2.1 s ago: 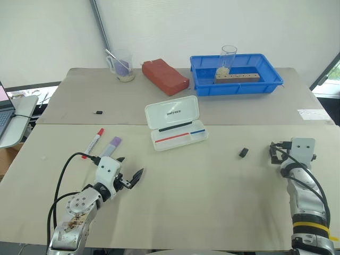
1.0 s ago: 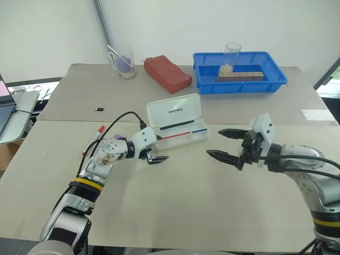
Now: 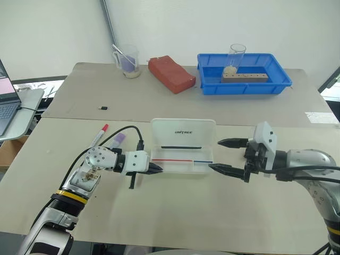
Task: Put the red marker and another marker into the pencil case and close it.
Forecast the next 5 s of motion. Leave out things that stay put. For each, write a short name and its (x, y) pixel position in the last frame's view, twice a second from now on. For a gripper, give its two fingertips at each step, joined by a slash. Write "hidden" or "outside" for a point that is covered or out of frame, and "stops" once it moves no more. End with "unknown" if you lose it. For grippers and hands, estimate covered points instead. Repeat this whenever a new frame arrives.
red-capped marker: (94, 141) (94, 141) (94, 141) (94, 141) hidden hidden hidden (93, 131) (109, 110) (167, 145) (176, 157)
left gripper: (162, 169)/(163, 171) (165, 171)/(165, 174) (165, 174)/(166, 176) (163, 169)/(164, 181) (136, 142)/(146, 160) (110, 131)/(124, 144) (98, 138)/(107, 145) (88, 137)/(93, 139) (101, 116)/(106, 120) (158, 144)/(157, 152) (167, 154)/(169, 160)
right gripper: (217, 143)/(208, 165) (216, 146)/(208, 168) (215, 146)/(207, 170) (214, 144)/(207, 168) (204, 138)/(198, 163) (191, 127)/(184, 155) (179, 116)/(173, 146) (173, 108)/(167, 140) (188, 116)/(182, 145) (207, 140)/(200, 166) (209, 135)/(199, 158)

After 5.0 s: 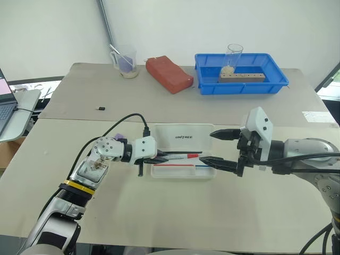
purple-capped marker: (110, 148) hidden hidden (110, 148) (111, 144) (129, 136) (167, 162) (174, 166) (173, 169) stops
left gripper: (167, 154)/(169, 160) (171, 147)/(172, 160) (149, 138)/(155, 158) (102, 137)/(119, 146) (107, 144)/(115, 149) (125, 134)/(131, 142) (165, 156)/(165, 168) (173, 160)/(173, 171) (172, 161)/(173, 175) (176, 147)/(177, 174) (180, 118)/(184, 150)
right gripper: (209, 135)/(199, 158) (209, 136)/(198, 159) (200, 132)/(191, 157) (180, 122)/(173, 150) (185, 127)/(178, 154) (201, 135)/(195, 160) (213, 141)/(205, 165) (215, 140)/(205, 164) (215, 140)/(205, 163) (223, 140)/(211, 161) (247, 144)/(230, 153)

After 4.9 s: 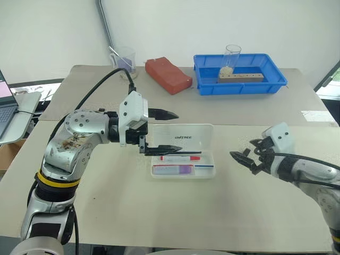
small black eraser: (245, 153) (245, 153) (244, 151) (236, 147) (221, 157) (205, 167) (205, 172) stops
left gripper: (179, 117)/(183, 148) (185, 123)/(188, 155) (184, 125)/(187, 156) (180, 130)/(183, 161) (176, 142)/(177, 175) (173, 154)/(172, 188) (171, 152)/(170, 183) (141, 101)/(142, 104) (154, 116)/(155, 118) (156, 123)/(157, 125) (161, 137)/(161, 139)
right gripper: (249, 141)/(229, 152) (240, 151)/(234, 156) (240, 148)/(237, 153) (237, 143)/(233, 147) (222, 154)/(220, 159) (208, 164)/(207, 171) (205, 152)/(205, 175) (212, 126)/(201, 150) (219, 122)/(206, 144) (217, 120)/(205, 143) (216, 126)/(205, 150)

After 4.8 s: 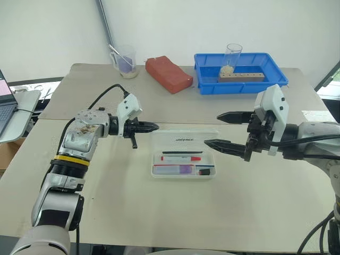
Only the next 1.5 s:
translucent white pencil case: (184, 154) (184, 161) (184, 163) (184, 164)
left gripper: (158, 126)/(159, 128) (164, 153)/(165, 155) (168, 163)/(168, 165) (145, 144)/(151, 157)
right gripper: (216, 118)/(204, 142) (215, 138)/(206, 162) (214, 146)/(206, 171) (228, 140)/(216, 160)

